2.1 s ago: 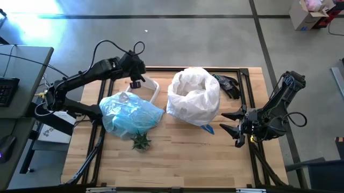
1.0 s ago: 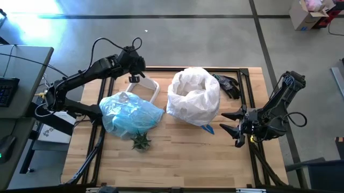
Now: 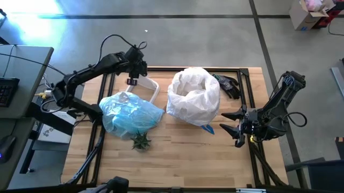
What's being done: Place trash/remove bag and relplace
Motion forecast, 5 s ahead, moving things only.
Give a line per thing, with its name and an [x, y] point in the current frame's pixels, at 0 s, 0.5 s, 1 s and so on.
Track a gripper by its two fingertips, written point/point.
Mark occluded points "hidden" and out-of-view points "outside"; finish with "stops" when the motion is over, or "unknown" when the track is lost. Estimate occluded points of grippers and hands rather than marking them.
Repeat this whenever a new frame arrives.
robot's left gripper: [140, 67]/[139, 72] [142, 63]/[142, 68] [141, 68]/[141, 73] [142, 67]/[142, 72] [142, 67]/[142, 72] [142, 69]/[142, 74] [143, 69]/[143, 74] [144, 70]/[143, 75] [145, 72]/[144, 76] stops

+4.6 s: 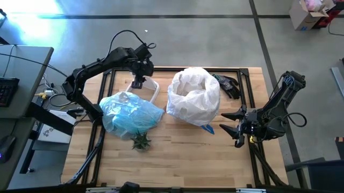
white trash can lid: [140, 93] [141, 93] [141, 93] [142, 90] [148, 85] [152, 83] [157, 81] [156, 82] [156, 82] [164, 80] [172, 78]
robot's left gripper: [146, 75]/[145, 80] [146, 74]/[145, 79] [147, 75]/[146, 77] [146, 75]/[146, 76] [147, 65]/[147, 65] [146, 63]/[146, 63] [144, 57]/[144, 57] [144, 60]/[144, 60] [144, 61]/[144, 61] [153, 60]/[153, 61] [161, 62]/[161, 62]
robot's right gripper: [220, 124]/[221, 115] [220, 124]/[221, 115] [220, 125]/[221, 115] [220, 124]/[221, 115] [220, 125]/[221, 115] [220, 124]/[221, 115] [220, 124]/[221, 115] [218, 115]/[220, 107] [216, 108]/[220, 101] [209, 100]/[210, 93] [193, 95]/[194, 89]

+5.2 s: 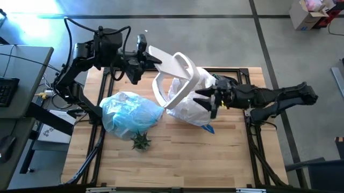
white trash can lid: [175, 78] [173, 80] [172, 81] [171, 81] [171, 81] [171, 81] [169, 81] [164, 83] [164, 85] [164, 88] [163, 90]
trash can with white liner: [193, 98] [193, 98] [193, 98] [193, 98] [193, 98] [191, 97] [184, 92] [177, 90] [170, 92] [166, 95] [163, 97]
robot's left gripper: [161, 62]/[161, 62] [160, 64]/[160, 65] [162, 64]/[161, 64] [161, 66]/[161, 66] [161, 66]/[161, 66] [161, 67]/[161, 68] [159, 67]/[159, 67] [159, 69]/[158, 69] [162, 70]/[161, 71] [168, 75]/[168, 75] [163, 81]/[163, 81]
robot's right gripper: [193, 98]/[194, 92] [214, 123]/[215, 118] [220, 121]/[224, 118] [222, 104]/[226, 102] [224, 100]/[226, 99] [217, 100]/[219, 99] [206, 88]/[209, 86] [198, 84]/[199, 82] [188, 86]/[189, 84] [182, 89]/[183, 87] [182, 89]/[183, 87]

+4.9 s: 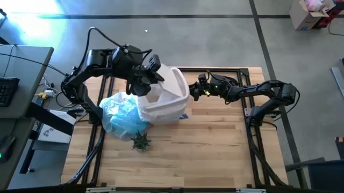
robot's left gripper: [163, 80]/[163, 80] [163, 82]/[162, 82] [159, 86]/[158, 86] [159, 86]/[159, 86] [160, 87]/[159, 88] [160, 88]/[157, 92] [162, 86]/[157, 94] [159, 83]/[153, 94] [150, 76]/[147, 89] [145, 79]/[146, 89] [139, 71]/[143, 80]
robot's right gripper: [182, 89]/[183, 87] [182, 90]/[183, 89] [195, 86]/[196, 83] [203, 83]/[204, 81] [203, 83]/[204, 80] [203, 82]/[204, 80] [203, 82]/[204, 80] [203, 82]/[205, 79] [202, 85]/[203, 82] stops

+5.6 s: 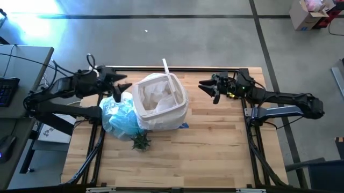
white trash can lid: [161, 95] [163, 97] [163, 98] [163, 98] [167, 99] [170, 101] [169, 102] [171, 104] [172, 105] [174, 104] [175, 104]
trash can with white liner: [161, 102] [164, 104] [165, 104] [165, 104] [168, 106] [170, 107] [169, 107] [170, 108] [171, 108] stops
robot's left gripper: [127, 75]/[132, 82] [133, 79]/[137, 86] [130, 80]/[135, 86] [132, 86]/[135, 93] [139, 89]/[143, 96] [140, 88]/[144, 95] [141, 88]/[144, 95] [142, 88]/[145, 96] [145, 90]/[148, 97] stops
robot's right gripper: [198, 86]/[199, 83] [195, 87]/[195, 84] [195, 88]/[195, 84] [195, 89]/[195, 86] [194, 98]/[193, 94] [194, 106]/[193, 102] [194, 108]/[193, 103] [195, 110]/[195, 106] [196, 112]/[197, 107] [204, 104]/[205, 100] [206, 102]/[206, 97]

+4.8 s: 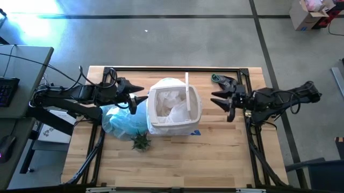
robot's left gripper: [144, 89]/[148, 96] [144, 88]/[148, 96] [145, 88]/[148, 96] [143, 86]/[147, 94] [142, 88]/[146, 95] [141, 82]/[144, 91] [157, 93]/[159, 103] [159, 92]/[160, 101] [144, 80]/[147, 86] [144, 77]/[147, 81] [153, 91]/[154, 94]
robot's right gripper: [210, 98]/[211, 94] [200, 106]/[201, 101] [201, 104]/[202, 100] [198, 94]/[199, 88] [175, 100]/[175, 95] [175, 100]/[176, 96] [175, 100]/[176, 95] [174, 100]/[175, 95] [179, 112]/[179, 106] [188, 136]/[188, 130] [187, 124]/[189, 119]

